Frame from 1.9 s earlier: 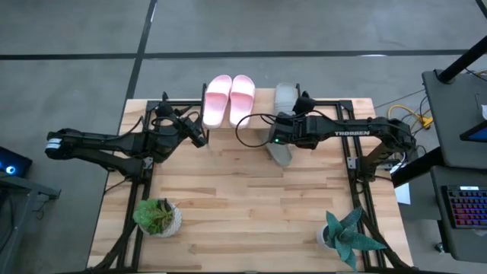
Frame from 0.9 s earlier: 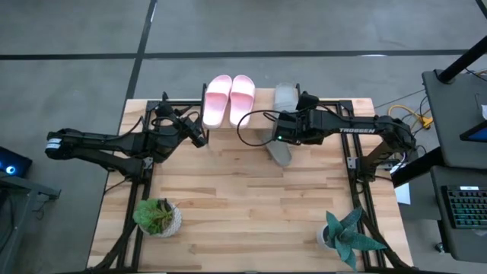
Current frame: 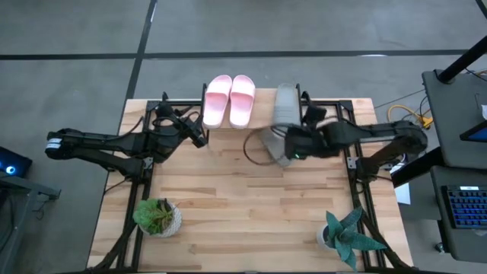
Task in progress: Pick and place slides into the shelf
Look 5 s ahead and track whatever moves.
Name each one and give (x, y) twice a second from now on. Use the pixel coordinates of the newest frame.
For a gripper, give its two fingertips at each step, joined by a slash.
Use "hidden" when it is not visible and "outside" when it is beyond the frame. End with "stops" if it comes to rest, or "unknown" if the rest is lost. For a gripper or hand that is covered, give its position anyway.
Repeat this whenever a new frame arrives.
gray slide sandal: (273, 144) (273, 144) (273, 144) (273, 144) (273, 144) (273, 145) (271, 148) (263, 170) (264, 179) stops
robot's left gripper: (193, 105)/(202, 114) (194, 106)/(203, 115) (194, 106)/(203, 115) (194, 106)/(203, 115) (194, 106)/(203, 115) (194, 106)/(203, 115) (196, 107)/(204, 116) (214, 126)/(218, 138) (224, 149)/(222, 162) (232, 160)/(229, 172) (230, 160)/(226, 172)
robot's right gripper: (295, 129)/(299, 119) (292, 172)/(293, 161) (286, 179)/(285, 169) (287, 169)/(287, 160) (285, 164)/(284, 155) (285, 158)/(285, 155) (282, 165)/(282, 165) (288, 184)/(288, 184) (297, 193)/(297, 193) stops

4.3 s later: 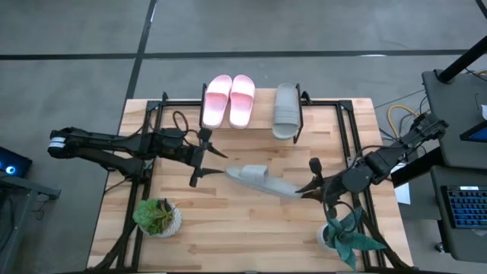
gray slide sandal: (264, 181) (265, 180) (264, 177) (264, 177) (264, 176) (264, 170) (263, 159) (255, 107) (250, 92) (254, 97) (257, 102)
robot's left gripper: (228, 158)/(224, 171) (231, 160)/(227, 172) (228, 161)/(224, 173) (232, 157)/(229, 169) (240, 164)/(236, 176) (242, 169)/(242, 170) (239, 156)/(239, 156) (234, 121)/(234, 122) (239, 109)/(239, 110) (243, 113)/(243, 113) (251, 123)/(251, 123)
robot's right gripper: (296, 194)/(296, 194) (296, 192)/(296, 191) (296, 191)/(296, 190) (297, 191)/(296, 191) (296, 190)/(296, 190) (296, 190)/(296, 190) (297, 175)/(297, 167) (308, 147)/(313, 136) (311, 145)/(316, 134) (320, 132)/(326, 123) (323, 131)/(329, 121)

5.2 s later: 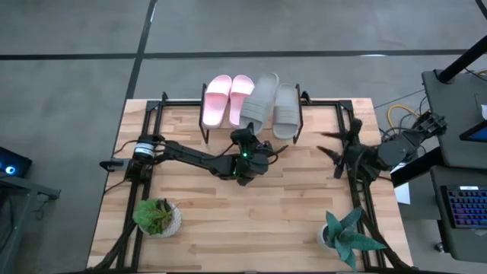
gray slide sandal: (259, 104) (277, 119) (285, 129) (288, 133) (294, 142) (297, 146) (295, 151) (293, 155) (292, 155) (291, 151) (284, 135)
robot's left gripper: (251, 123)/(251, 124) (265, 136)/(265, 136) (271, 145)/(271, 145) (270, 146)/(270, 146) (273, 150)/(273, 150) (278, 156)/(278, 157) (264, 161)/(264, 165) (265, 160)/(265, 165) (273, 153)/(273, 159) (275, 157)/(274, 162) (278, 153)/(278, 153)
robot's right gripper: (316, 144)/(320, 133) (307, 142)/(308, 135) (304, 137)/(306, 130) (303, 137)/(305, 129) (304, 139)/(305, 131) (303, 139)/(303, 135) (304, 138)/(304, 137) (298, 147)/(298, 146) (297, 148)/(297, 146) (297, 147)/(297, 145) (292, 149)/(292, 148)

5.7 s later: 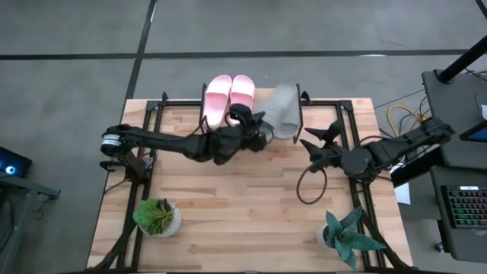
gray slide sandal: (274, 112) (261, 105) (256, 102) (258, 105) (260, 108) stops
robot's left gripper: (265, 116)/(265, 116) (253, 103)/(253, 103) (253, 106)/(253, 106) (256, 111)/(256, 111) (258, 116)/(258, 116) (261, 114)/(261, 114) (260, 116)/(260, 116) (262, 120)/(262, 120) (262, 119)/(263, 120) (261, 112)/(264, 121) (262, 111)/(264, 121)
robot's right gripper: (300, 138)/(304, 129) (308, 132)/(314, 122) stops

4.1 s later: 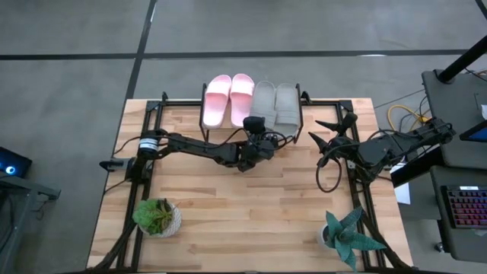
gray slide sandal: (263, 110) (263, 109) (263, 110) (263, 112) (263, 115) (263, 118) stops
robot's left gripper: (263, 118)/(263, 120) (261, 112)/(264, 121) (263, 111)/(265, 121) (262, 112)/(264, 122) (264, 113)/(266, 124) (266, 115)/(266, 126) (268, 116)/(267, 127) (268, 118)/(267, 130) (269, 123)/(267, 135) (267, 123)/(266, 129) (265, 121)/(265, 121)

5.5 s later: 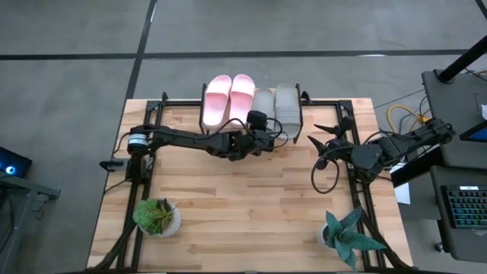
robot's left gripper: (265, 122)/(265, 122) (265, 118)/(264, 128) (265, 115)/(264, 128) (266, 124)/(264, 136) (254, 150)/(254, 152) (223, 144)/(223, 144) (193, 139)/(193, 139) (187, 150)/(187, 150) (192, 161)/(192, 161) stops
robot's right gripper: (308, 135)/(313, 126) (308, 135)/(313, 126) (308, 135)/(313, 126) (308, 135)/(313, 126) (308, 135)/(313, 126) (308, 136)/(313, 126) (307, 136)/(313, 127) (308, 137)/(313, 128) (307, 139)/(312, 129) (288, 172)/(288, 163) (279, 148)/(279, 148)

